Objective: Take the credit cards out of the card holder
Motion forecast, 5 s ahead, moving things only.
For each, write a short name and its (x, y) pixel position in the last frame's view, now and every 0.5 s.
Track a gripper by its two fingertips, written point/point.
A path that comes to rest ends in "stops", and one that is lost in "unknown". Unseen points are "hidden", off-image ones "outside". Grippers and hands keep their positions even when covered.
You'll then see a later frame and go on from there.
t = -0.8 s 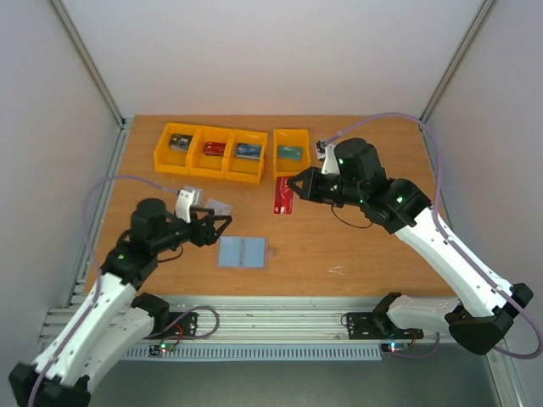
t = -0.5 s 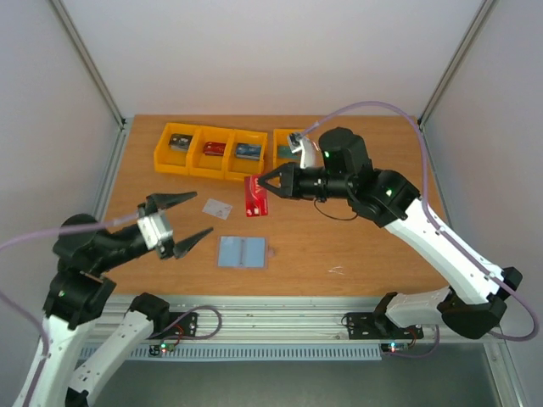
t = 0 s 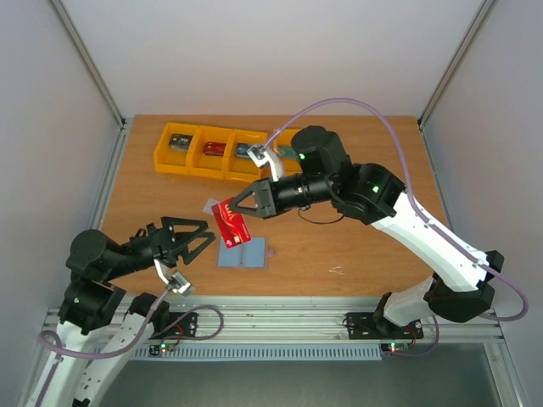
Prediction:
red credit card: (231, 223) (223, 227) (218, 229) hidden hidden hidden hidden hidden hidden hidden hidden
robot's left gripper: (207, 225)/(214, 235) (212, 232)/(213, 233) (211, 232)/(211, 232) (208, 176)/(208, 176) (213, 133)/(213, 133) (217, 141)/(217, 141) (216, 133)/(216, 133) (212, 135)/(212, 135) (214, 138)/(214, 138) (218, 137)/(217, 149) (218, 129)/(218, 150)
robot's right gripper: (231, 207)/(231, 207) (219, 216)/(219, 216) (218, 217)/(222, 212) (289, 187)/(318, 167) (318, 188)/(347, 171) (328, 181)/(357, 169) (328, 178)/(356, 168) (325, 177)/(352, 168) stops

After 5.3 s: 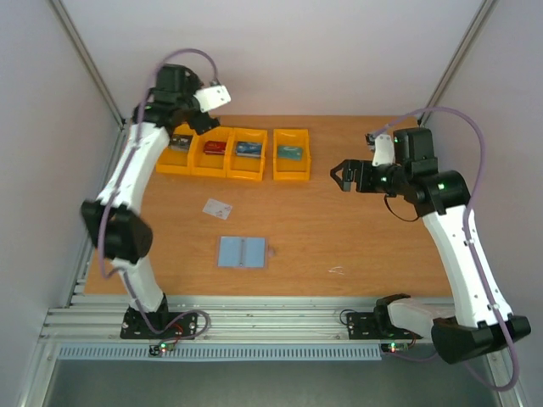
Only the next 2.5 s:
robot's left gripper: (202, 87)/(217, 118) (140, 135)/(180, 144) (142, 212)/(175, 207) (155, 198)/(186, 196) (160, 187)/(190, 187) (159, 183)/(189, 183)
robot's right gripper: (332, 179)/(360, 168) (361, 176)/(398, 168) (365, 199)/(397, 197) (361, 197)/(390, 194) (361, 187)/(389, 182) (360, 189)/(388, 185)

